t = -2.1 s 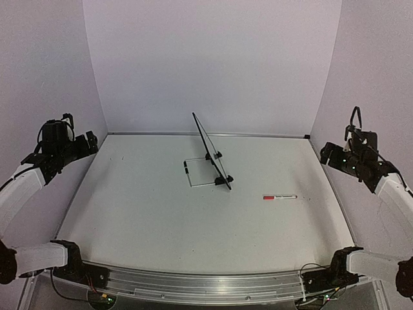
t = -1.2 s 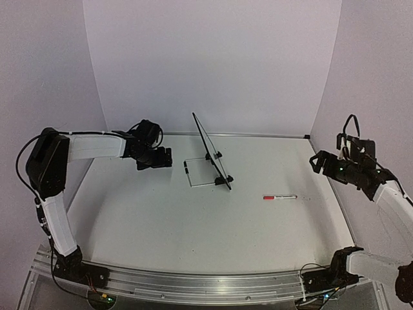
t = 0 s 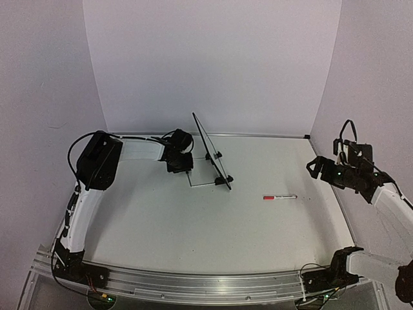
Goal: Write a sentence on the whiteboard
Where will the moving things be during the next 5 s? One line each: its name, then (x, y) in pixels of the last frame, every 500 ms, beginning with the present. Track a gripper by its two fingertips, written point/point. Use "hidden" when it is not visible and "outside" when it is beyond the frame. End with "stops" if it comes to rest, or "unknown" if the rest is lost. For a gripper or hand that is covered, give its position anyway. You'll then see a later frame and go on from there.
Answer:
black-framed whiteboard: (212, 152) (207, 156) (203, 165) (201, 178) (201, 182) (200, 181) (200, 179) (203, 175) (220, 170) stops
wire stand with black feet: (206, 171) (203, 173) (201, 183) (200, 194) (201, 197) (200, 196) (199, 195) (201, 193) (210, 190) stops
left gripper: (190, 169)/(188, 166) (187, 170)/(186, 167) (183, 176)/(183, 173) (179, 182)/(179, 178) (172, 182)/(172, 178) (161, 173)/(159, 171) (156, 166)/(154, 164) stops
right gripper: (306, 167)/(307, 165) (305, 167)/(307, 165) (297, 169)/(299, 167) (258, 191)/(259, 189) (229, 201)/(232, 198) (222, 197)/(225, 193) (222, 197)/(225, 194) (219, 199)/(223, 196) (224, 197)/(227, 194) (224, 195)/(230, 193) (243, 180)/(247, 178)

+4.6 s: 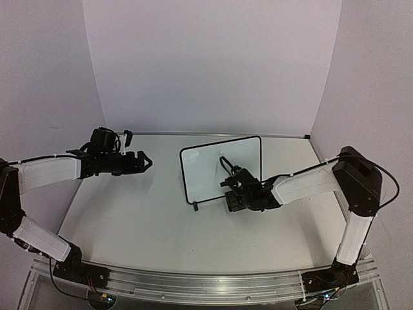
black-framed whiteboard: (221, 170) (221, 170) (221, 170) (221, 170) (217, 171) (211, 172) stops
left gripper: (153, 163)/(152, 161) (153, 165)/(152, 163) (153, 166)/(152, 164) (153, 167)/(152, 165) (153, 167)/(152, 165) (152, 168)/(151, 166) (147, 167)/(147, 165) (140, 162)/(139, 160) (137, 160)/(136, 159) stops
right gripper: (225, 195)/(231, 193) (246, 178)/(249, 176) (255, 165)/(256, 162) (247, 158)/(249, 156) (241, 159)/(242, 157) (239, 159)/(240, 157) (253, 157)/(255, 155) (283, 172)/(285, 169) (284, 188)/(286, 182) (285, 190)/(284, 184) (288, 199)/(283, 192)

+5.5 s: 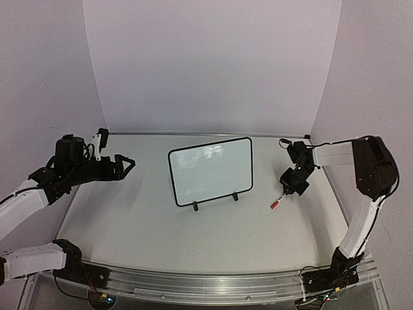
white marker: (282, 197) (273, 178) (252, 144) (230, 145) (230, 140) (222, 139) (210, 147) (208, 184) (210, 191) stops
red marker cap: (274, 205) (265, 189) (244, 160) (221, 164) (221, 158) (212, 157) (196, 164) (187, 195) (187, 202) stops
left gripper: (136, 163)/(135, 161) (151, 161)/(150, 159) (184, 157)/(183, 154) (221, 167)/(219, 164) (226, 163)/(223, 161) (216, 163)/(214, 161) (198, 171)/(196, 169) (186, 202)/(185, 199) (185, 208)/(185, 205) stops
right gripper: (286, 195)/(283, 192) (276, 174)/(275, 172) (255, 135)/(256, 132) (232, 135)/(234, 132) (233, 130)/(235, 128) (232, 132)/(235, 129) (230, 140)/(232, 137) (221, 167)/(222, 163) (213, 188)/(212, 183) stops

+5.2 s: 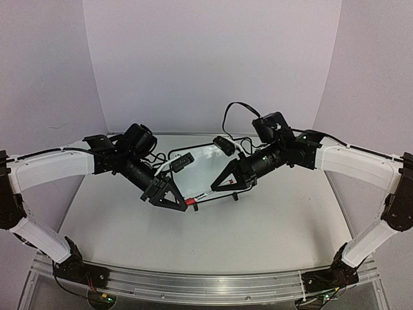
white marker: (210, 191) (235, 172) (260, 170) (266, 167) (265, 165) (265, 164) (234, 165) (205, 164) (196, 162) (192, 161) (191, 160)
red marker cap: (188, 202) (185, 205) (167, 208) (174, 218) (179, 226) (182, 224) stops
left gripper: (187, 209)/(186, 205) (183, 211)/(183, 208) (166, 214)/(165, 210) (175, 223)/(173, 219) (180, 231)/(177, 227) (182, 228)/(177, 221) (176, 197)/(173, 191) (172, 171)/(169, 167) stops
right gripper: (212, 190)/(211, 187) (241, 169)/(239, 167) (264, 169)/(262, 165) (268, 166)/(268, 164) (267, 164)/(267, 162) (267, 163)/(267, 160) (233, 165)/(233, 163) (201, 163)/(202, 161) (191, 161)/(193, 158) (188, 160)/(189, 157) (186, 160)/(188, 157)

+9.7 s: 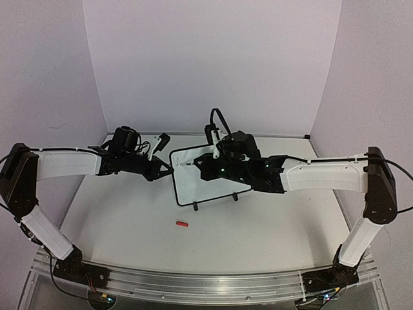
white marker: (197, 165) (200, 156) (201, 154) (204, 152) (208, 151) (208, 154) (206, 157) (205, 160) (203, 158) (206, 155) (207, 157)
right gripper: (193, 163)/(194, 161) (196, 155)/(197, 152) (197, 152)/(198, 149) (199, 150)/(201, 148) (205, 150)/(206, 148) (206, 154)/(206, 151) (204, 156)/(205, 154) (202, 159)/(203, 156) (201, 156)/(201, 154) (203, 154)/(204, 151) (205, 156)/(205, 154)

